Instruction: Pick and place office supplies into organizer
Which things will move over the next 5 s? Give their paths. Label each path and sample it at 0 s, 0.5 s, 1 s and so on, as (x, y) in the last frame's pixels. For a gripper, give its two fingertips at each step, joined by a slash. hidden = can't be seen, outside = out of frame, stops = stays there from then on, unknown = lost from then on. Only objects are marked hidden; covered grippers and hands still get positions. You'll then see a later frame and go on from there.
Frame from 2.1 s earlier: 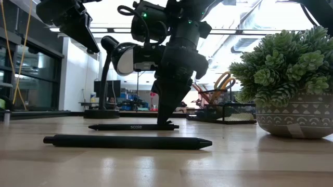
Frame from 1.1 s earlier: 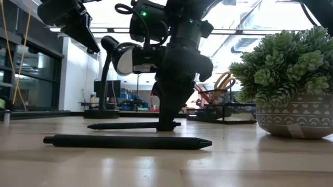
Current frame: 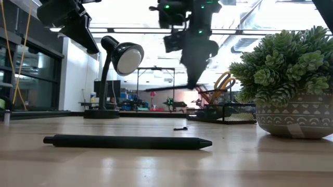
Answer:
black pen: (172, 88) (205, 82) (218, 75) (218, 75) (212, 70) (209, 64) (215, 73) (216, 86) (213, 91) (211, 97) (210, 98)
robot's left gripper: (97, 52)/(97, 52) (98, 51)/(98, 52) (98, 51)/(98, 51) (98, 51)/(98, 51) (98, 51)/(98, 51) (100, 50)/(100, 50) (102, 48)/(102, 49) stops
robot's right gripper: (188, 91)/(187, 91) (224, 77)/(225, 77) (235, 69)/(236, 69) (229, 70)/(230, 71) (220, 57)/(221, 59) (216, 51)/(218, 52) (218, 54)/(220, 54) (229, 63)/(231, 64) (224, 59)/(227, 61) (225, 62)/(230, 64) (213, 55)/(216, 59)

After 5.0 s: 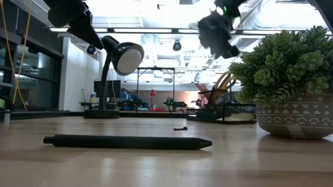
robot's left gripper: (102, 48)/(102, 48) (95, 52)/(94, 52) (80, 28)/(78, 26) outside outside outside outside outside outside outside outside
robot's right gripper: (213, 55)/(216, 59) (175, 34)/(176, 39) (163, 1)/(164, 8) outside (176, 80)/(177, 88) (222, 130)/(217, 130) (208, 131)/(204, 131) (198, 128)/(195, 129) (200, 134)/(196, 135) (206, 149)/(202, 148) (203, 148)/(201, 148)

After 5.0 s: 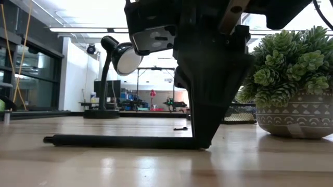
black pen: (127, 142) (123, 138) (116, 136) (112, 142) (111, 143) (106, 145) (122, 143) (138, 140) stops
robot's left gripper: outside outside outside outside outside outside outside outside outside (2, 4)/outside outside
robot's right gripper: (203, 148)/(201, 148) (199, 145)/(199, 145) (191, 146)/(191, 146) (193, 151)/(191, 150) (176, 151)/(175, 151) (192, 177)/(192, 177) (199, 136)/(199, 136) (153, 107)/(154, 108) (99, 82)/(105, 88) (68, 86)/(76, 92) (83, 136)/(90, 136)

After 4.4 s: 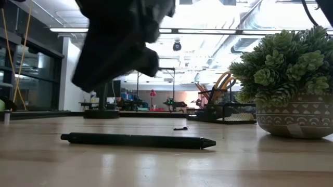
black pen: (138, 140) (139, 140) (140, 140) (142, 139) (161, 118) (187, 110) (200, 119) (203, 120) stops
robot's left gripper: (2, 4)/outside outside outside (0, 9)/outside (1, 10)/outside (2, 12)/outside (2, 12)/outside (38, 24)/(33, 23) (94, 41)/(91, 41) (99, 47)/(97, 47) (98, 49)/(95, 49)
robot's right gripper: (78, 84)/(85, 90) (71, 125)/(78, 126) (74, 140)/(85, 139) (73, 150)/(79, 149) (93, 140)/(95, 140) (122, 63)/(123, 64) (163, 43)/(163, 43) (170, 55)/(171, 54) (175, 66)/(176, 66) (180, 85)/(180, 84) (189, 89)/(190, 88)

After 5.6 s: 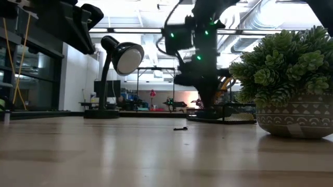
robot's left gripper: (92, 53)/(89, 53) (92, 52)/(90, 52) (91, 53)/(89, 53) (91, 53)/(88, 53) (99, 56)/(97, 56) (114, 57)/(113, 57) (114, 58)/(113, 58) (114, 58)/(112, 58) stops
robot's right gripper: (204, 106)/(204, 105) (209, 114)/(209, 114) (210, 117)/(211, 117) (211, 124)/(212, 124) (210, 125)/(211, 124) (210, 124)/(211, 124) (206, 113)/(211, 111) (199, 111)/(205, 109) (200, 114)/(206, 112) (201, 118)/(207, 117) (203, 125)/(209, 123)

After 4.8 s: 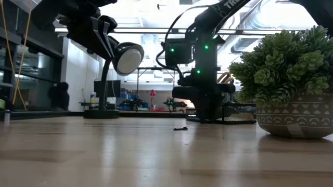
black pen: (200, 121) (198, 121) (196, 121) (191, 116) (187, 111) (178, 93) (191, 76) (206, 62) (207, 58) (163, 94) (126, 118)
robot's right gripper: (203, 125)/(209, 123) (204, 125)/(208, 124) (204, 125)/(207, 124) (205, 125)/(207, 124) (196, 116)/(198, 116) (188, 99)/(189, 98) (196, 79)/(197, 78) (217, 60)/(218, 60) (219, 56)/(220, 56) (205, 56)/(206, 56) (212, 62)/(212, 62)

